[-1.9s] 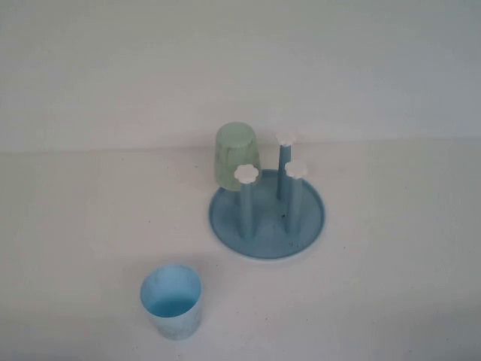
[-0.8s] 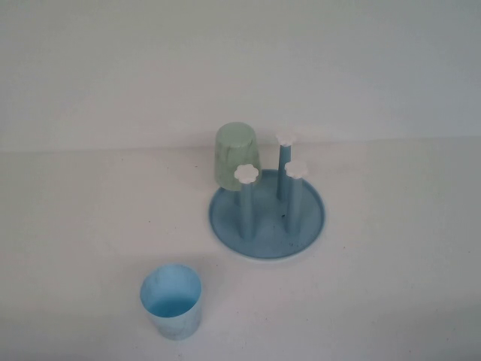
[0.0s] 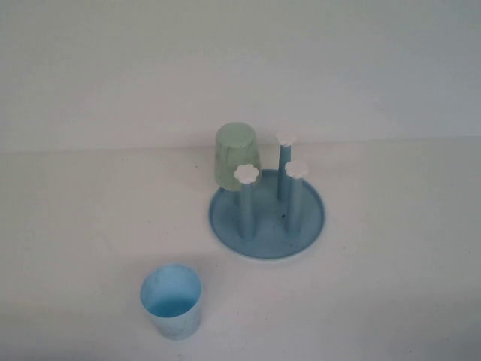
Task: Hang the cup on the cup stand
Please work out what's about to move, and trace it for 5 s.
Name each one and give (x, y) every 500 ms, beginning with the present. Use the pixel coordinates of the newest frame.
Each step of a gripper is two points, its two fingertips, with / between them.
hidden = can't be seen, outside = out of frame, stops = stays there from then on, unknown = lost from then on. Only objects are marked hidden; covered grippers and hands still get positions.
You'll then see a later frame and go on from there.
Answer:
robot's left gripper: outside outside outside outside outside outside (3, 301)/(3, 301) (4, 304)/(4, 304) (4, 304)/(4, 304) (8, 308)/(8, 308) (9, 308)/(9, 308)

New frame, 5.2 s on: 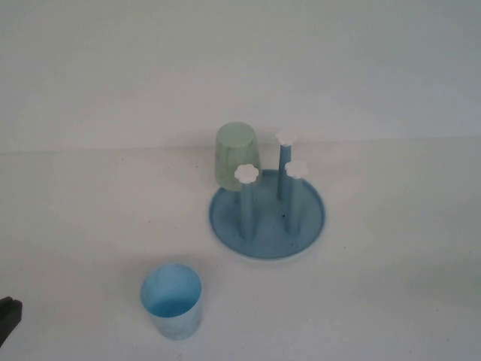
light blue cup: (172, 302) (172, 302) (172, 302) (172, 302) (172, 302) (172, 302) (172, 302) (183, 278) (202, 239) (247, 228) (260, 221)
robot's left gripper: (9, 308)/(9, 308) (9, 309)/(9, 309) (33, 291)/(33, 291) (114, 258)/(115, 258) (146, 257)/(146, 257) (137, 244)/(155, 262) (155, 273)/(170, 295) (174, 297)/(174, 298) (175, 213)/(176, 213) (231, 224)/(232, 224) (234, 220)/(235, 219)
robot's right gripper: outside outside outside outside outside outside outside outside outside (407, 243)/(406, 214) (321, 274)/(323, 202)

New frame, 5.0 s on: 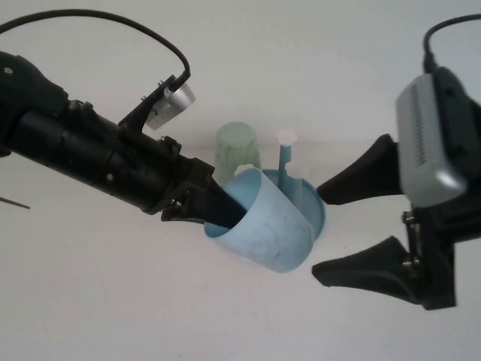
light blue cup: (260, 221) (262, 222) (259, 220) (255, 218) (250, 217) (250, 232) (259, 250) (260, 231) (253, 209) (244, 201) (240, 172)
robot's left gripper: (234, 220)/(235, 219) (235, 220)/(235, 219) (234, 219)/(235, 219) (235, 216)/(236, 216) (215, 163)/(232, 170) (193, 155)/(209, 181) (235, 220)/(247, 254) (239, 223)/(252, 255) (246, 233)/(250, 246) (231, 237)/(231, 238) (239, 206)/(239, 207)
robot's right gripper: (321, 274)/(323, 202) (288, 263)/(299, 208) (285, 262)/(292, 220) (276, 257)/(284, 218) (274, 261)/(283, 224) (274, 274)/(282, 239) (288, 304)/(291, 265) (281, 262)/(285, 221) (278, 261)/(282, 220) (285, 250)/(295, 203) (320, 184)/(354, 175)

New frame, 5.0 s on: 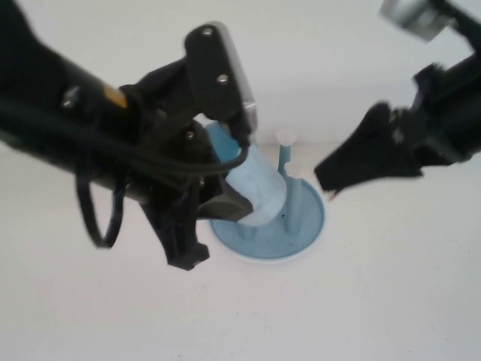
light blue cup: (240, 172) (171, 174) (162, 171) (185, 133) (328, 166) (385, 169) (391, 174) (407, 170) (425, 165) (429, 166) (432, 166)
robot's left gripper: (239, 206)/(239, 207) (184, 207)/(185, 208) (180, 204)/(181, 205) (214, 154)/(215, 155) (346, 200)/(347, 201) (401, 205)/(402, 206) (408, 210)/(409, 211) (424, 183)/(425, 184) (452, 212)/(453, 213) (459, 220)/(460, 221) (458, 219)/(460, 222)
robot's right gripper: (320, 184)/(354, 175) (338, 30)/(381, 73) outside (479, 147)/(457, 216) (446, 150)/(438, 216) (436, 153)/(431, 218) (430, 154)/(424, 219) (438, 129)/(427, 192) (440, 131)/(429, 190) (440, 132)/(430, 191) (439, 137)/(430, 188)

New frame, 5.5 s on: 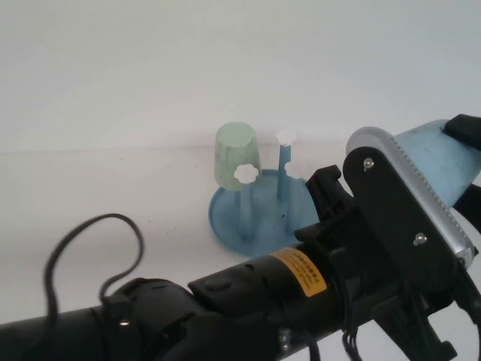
light blue cup: (435, 167) (440, 160) hidden hidden (461, 157) (384, 124) (319, 102) (304, 126) (289, 150) (285, 159) (285, 159)
robot's left gripper: (445, 216)/outside (442, 193)/outside (449, 295)/(464, 321) (311, 213)/(311, 213) (175, 186)/(175, 186) (93, 190)/(93, 190) (56, 266)/(57, 266) (56, 274)/(56, 274) (52, 276)/(52, 276) (63, 283)/(63, 283) (48, 232)/(48, 232)
robot's right gripper: (447, 131)/(439, 181) outside outside outside (463, 141)/outside (350, 109)/(383, 84) (297, 85)/(323, 62) (271, 110)/(292, 87) (271, 124)/(296, 99) (275, 104)/(287, 96) (335, 28)/(335, 27)

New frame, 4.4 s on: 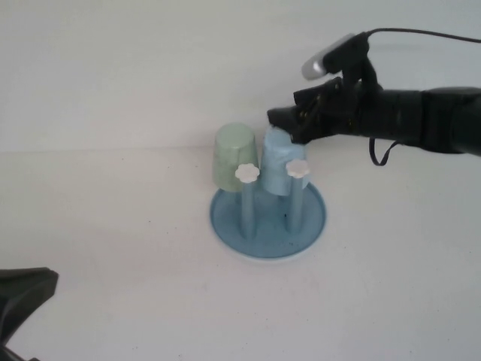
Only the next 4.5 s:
robot's left gripper: (53, 281)/(53, 281) (60, 249)/(60, 249) (75, 274)/(75, 274) (74, 267)/(74, 267) (76, 268)/(76, 268) (71, 267)/(71, 267) outside outside outside outside
robot's right gripper: (272, 115)/(294, 99) (313, 39)/(313, 39) (441, 151)/(442, 151) outside outside outside outside (479, 290)/(479, 290) stops

